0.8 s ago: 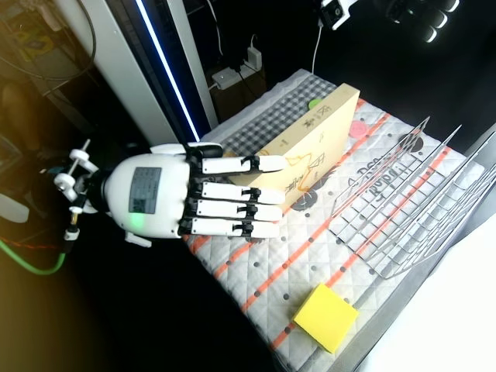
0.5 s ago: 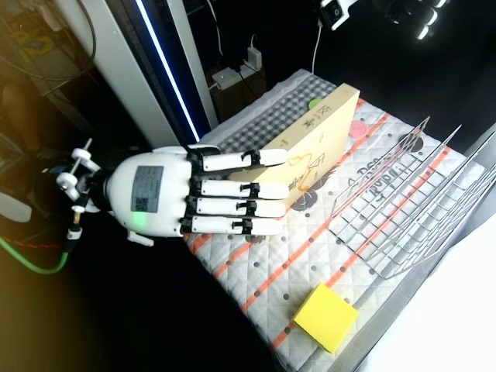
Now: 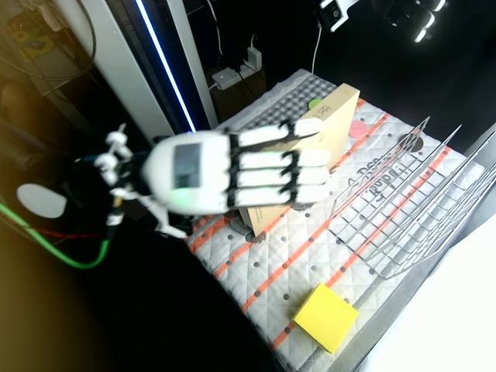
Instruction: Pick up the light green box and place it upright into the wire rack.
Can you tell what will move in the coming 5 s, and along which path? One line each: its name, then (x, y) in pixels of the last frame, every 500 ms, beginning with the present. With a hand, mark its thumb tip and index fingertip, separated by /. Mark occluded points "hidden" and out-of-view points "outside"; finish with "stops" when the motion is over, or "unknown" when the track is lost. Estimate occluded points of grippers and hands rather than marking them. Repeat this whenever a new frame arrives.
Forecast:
pale yellow-green book-like box: (294, 158) (294, 158) (293, 158) (295, 153) (307, 129) (316, 97) (353, 95) (376, 101) (384, 120) (385, 134) (387, 145)
left robot hand: (250, 139)/(322, 125) (275, 146)/(344, 136) (276, 151)/(325, 154) (272, 152)/(305, 167) (271, 132)/(313, 156) (260, 97)/(320, 128) (298, 89)/(364, 124) (329, 105)/(390, 138) (335, 139)/(383, 169) (339, 150)/(382, 180) (344, 158)/(383, 188)
right robot hand: (392, 22)/(419, 40) (392, 25)/(417, 42) (391, 26)/(417, 43) (391, 26)/(417, 43) (391, 25)/(416, 41) (390, 19)/(412, 32) outside outside (391, 18)/(418, 28) stops

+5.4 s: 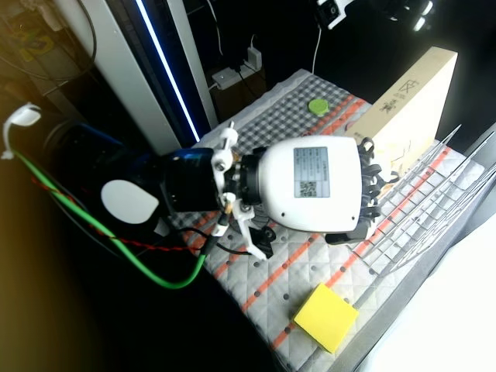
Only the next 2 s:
pale yellow-green book-like box: (389, 147) (389, 163) (388, 173) stops
left robot hand: (349, 157)/(387, 186) (351, 147)/(427, 168) (348, 132)/(457, 149) (310, 116)/(419, 122) (233, 101)/(304, 101)

